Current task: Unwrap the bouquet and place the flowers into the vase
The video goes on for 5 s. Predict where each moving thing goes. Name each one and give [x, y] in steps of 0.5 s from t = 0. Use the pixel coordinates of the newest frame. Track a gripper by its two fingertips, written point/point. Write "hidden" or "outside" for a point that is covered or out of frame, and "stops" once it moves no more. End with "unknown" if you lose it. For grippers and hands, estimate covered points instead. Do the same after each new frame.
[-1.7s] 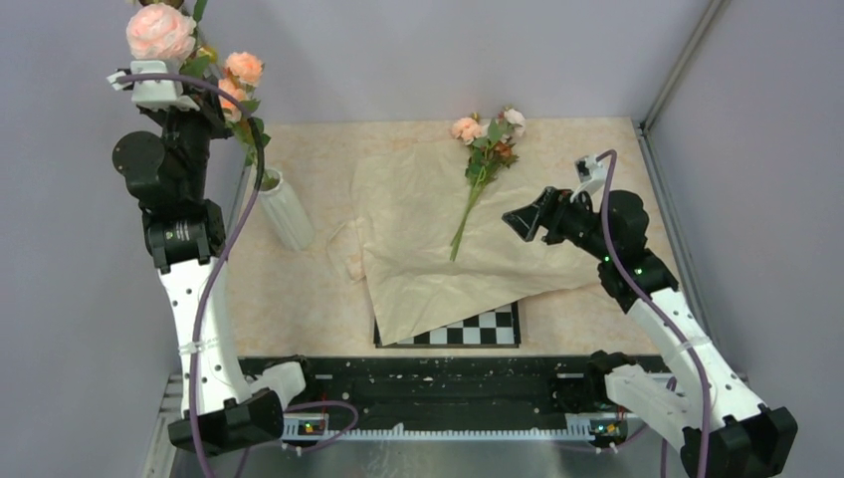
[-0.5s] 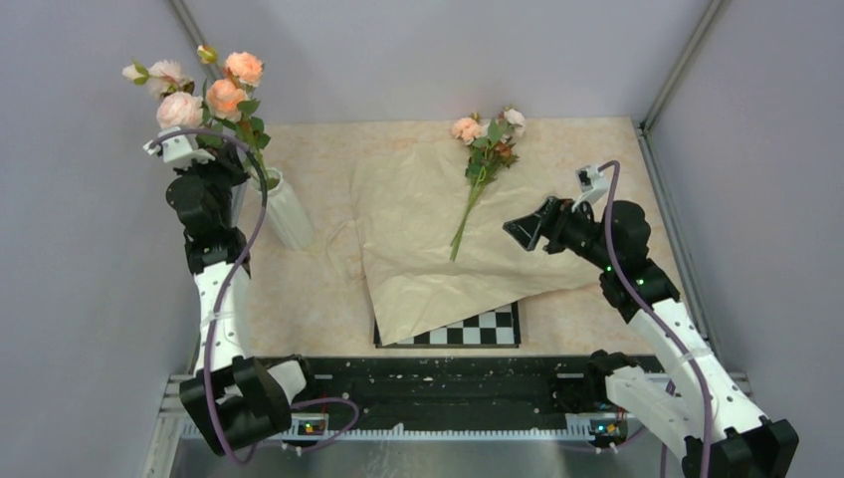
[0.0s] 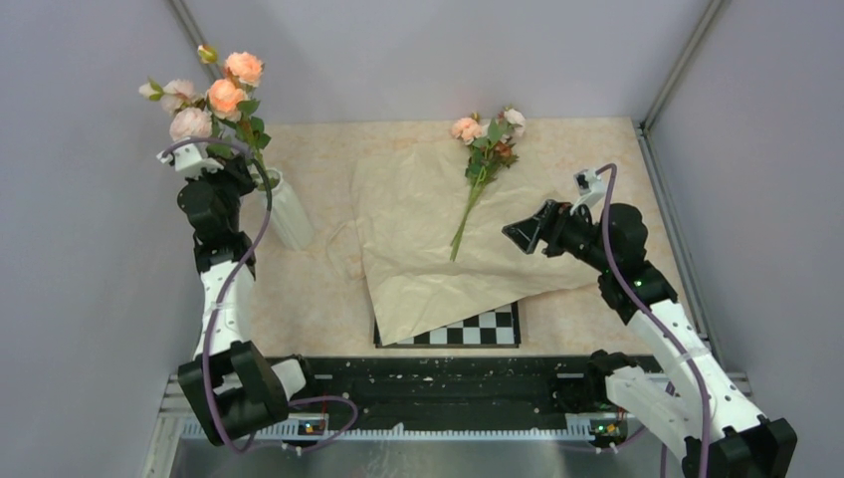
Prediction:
robot's left gripper: [239, 155]/[240, 155] [239, 162]/[247, 159] [228, 170]/[257, 156] [227, 188]/[261, 168] [249, 213]/[282, 194] [303, 214]/[340, 210] stops
robot's right gripper: [505, 227]/[528, 225] [505, 229]/[528, 227] [506, 229]/[528, 227] [506, 230]/[528, 228] [511, 231]/[534, 234] [504, 220]/[517, 226] [490, 198]/[499, 204] [481, 191]/[488, 197] [479, 191]/[486, 196] stops

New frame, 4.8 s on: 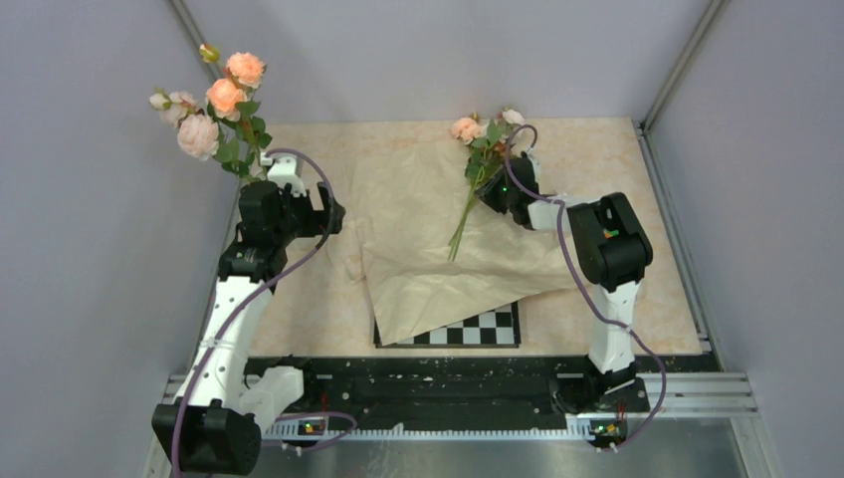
brown rose stem: [485, 182] [485, 182] [486, 183] [496, 181] [510, 170] [528, 144] [519, 105] [458, 114] [424, 130] [409, 138] [406, 141]
whitish pink rose stem: [488, 169] [487, 169] [488, 170] [494, 173] [492, 170] [495, 175] [506, 184] stops
robot's left gripper: [306, 211]/[343, 210] [305, 211]/[343, 209] [305, 211]/[342, 209] [304, 211]/[342, 209] [303, 211]/[341, 209] [305, 211]/[342, 210] [350, 208]/[383, 211] [428, 187]/[445, 199] [449, 184]/[457, 194] [452, 186]/[455, 189] [450, 188]/[450, 188]
robot's right gripper: [475, 194]/[479, 197] [476, 195]/[479, 198] [474, 194]/[474, 194] [486, 198]/[486, 198] [496, 190]/[496, 190] [515, 177]/[516, 178] [513, 156]/[514, 156] [470, 187]/[470, 187] [449, 205]/[449, 205] [442, 213]/[442, 212] [440, 215]/[441, 213]

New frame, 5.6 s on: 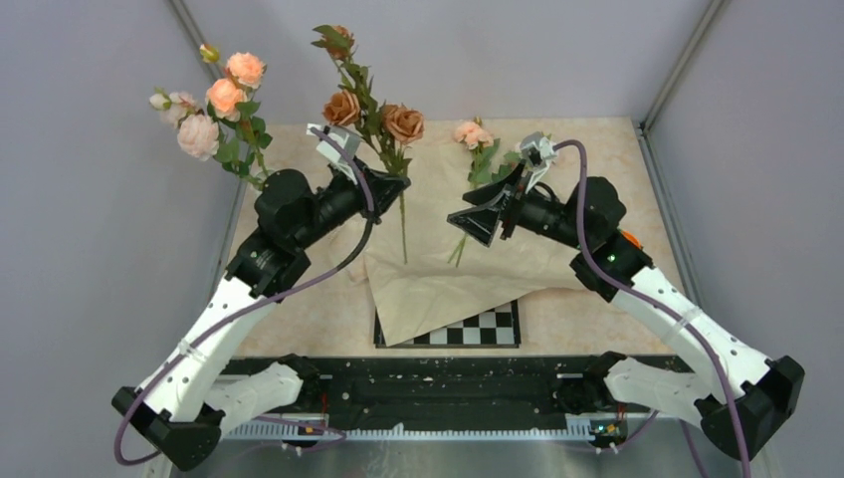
brown rose stem: [374, 125] [278, 82] [226, 69] [224, 83] [233, 102] [237, 123] [236, 133] [237, 136] [244, 141] stops
robot's left gripper: [407, 178]/[407, 178] [310, 122]/[310, 122] [246, 98]/[246, 98] [253, 109]/[253, 109] [265, 138]/[266, 138] [269, 160]/[273, 160] [270, 172]/[275, 172] [263, 174]/[278, 173] [253, 172]/[282, 171] [246, 174]/[287, 173] [248, 195]/[288, 185]
robot's right gripper: [448, 215]/[462, 196] [473, 224]/[494, 211] [489, 228]/[511, 215] [490, 229]/[512, 215] [490, 232]/[511, 218] [490, 237]/[511, 224] stops

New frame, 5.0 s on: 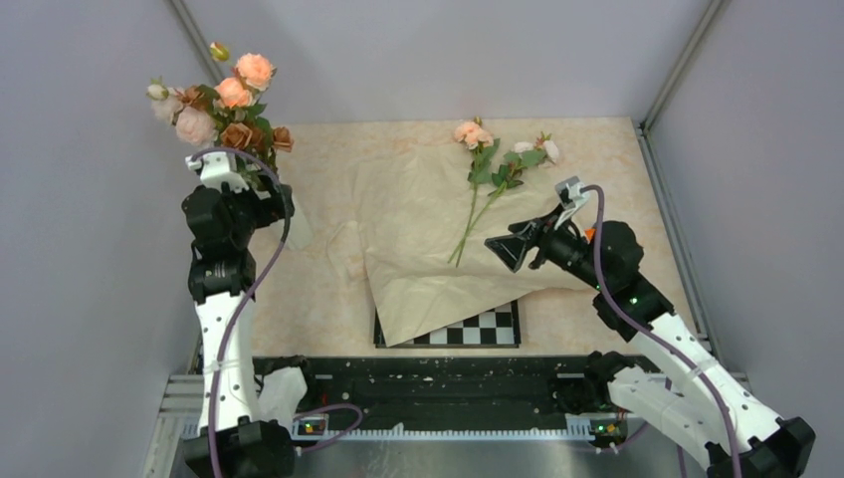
whitish pink rose stem: [509, 184] [509, 184] [509, 184] [509, 184] [509, 183] [508, 182] [507, 180] [503, 171] [505, 146] [456, 124] [392, 131]
robot's left gripper: [248, 197]/[287, 187] [308, 207]/[344, 203] [319, 208]/[354, 207] [318, 207]/[354, 207] [318, 208]/[354, 208] [318, 209]/[353, 209] [318, 209]/[353, 209] [319, 209]/[354, 210] [329, 210]/[363, 213] [383, 187]/[404, 193] [403, 186]/[420, 192]
robot's right gripper: [488, 238]/[509, 225] [489, 226]/[514, 228] [489, 210]/[505, 219] [479, 204]/[489, 212] [477, 205]/[484, 212] [477, 201]/[482, 208] [480, 203]/[482, 205] [481, 202]/[482, 203] [488, 179]/[488, 179] [445, 176]/[446, 176] [406, 206]/[406, 205]

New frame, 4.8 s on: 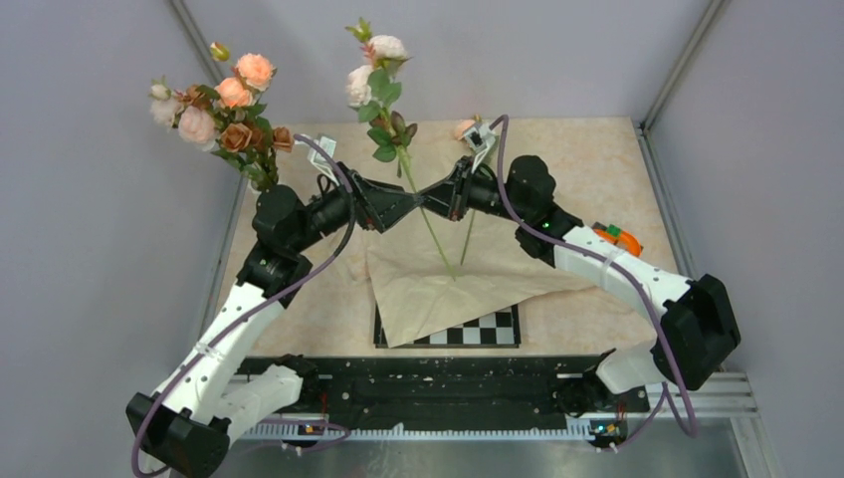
whitish pink rose stem: [396, 129] [385, 134] [373, 140] [373, 137] [367, 135] [273, 120] [177, 104] [125, 94] [121, 92] [143, 101] [171, 112]
robot's left gripper: [404, 187]/[420, 195] [398, 183]/[418, 188] [399, 182]/[411, 184] [404, 183]/[404, 183] [396, 182]/[396, 182] [349, 160]/[349, 160] [235, 143]/[236, 143] [185, 135]/[185, 135] [176, 120]/[176, 120] [199, 136]/[200, 135] [221, 150]/[221, 150]
robot's right gripper: [411, 198]/[412, 197] [406, 208]/[407, 207] [403, 213]/[404, 212] [402, 214]/[402, 213] [399, 222]/[405, 210] [413, 223]/[424, 199] [447, 229]/[464, 203] [471, 227]/[492, 205] [481, 231]/[503, 208] [486, 234]/[508, 211] [486, 235]/[508, 213]

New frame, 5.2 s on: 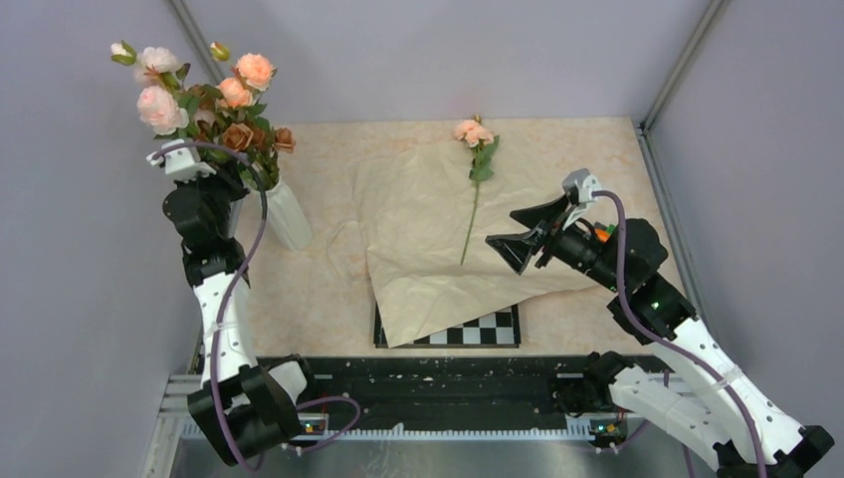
whitish pink rose stem: [185, 118] [194, 136] [198, 139] [203, 141] [203, 142] stops
robot's left gripper: [231, 158]/[231, 158] [237, 168]/[242, 166] [230, 170]/[244, 165] [238, 171]/[241, 170] [236, 176]/[247, 172] [219, 189]/[257, 175] [248, 215]/[285, 199] [303, 224]/[341, 222] [314, 222]/[350, 222] stops
robot's right gripper: [488, 235]/[510, 212] [488, 237]/[510, 215] [488, 237]/[510, 215] [487, 237]/[509, 215] [487, 238]/[509, 217] [490, 235]/[514, 215] [492, 229]/[521, 221] [494, 221]/[522, 219] [468, 213]/[490, 211] [466, 200]/[483, 198] [470, 201]/[480, 200]

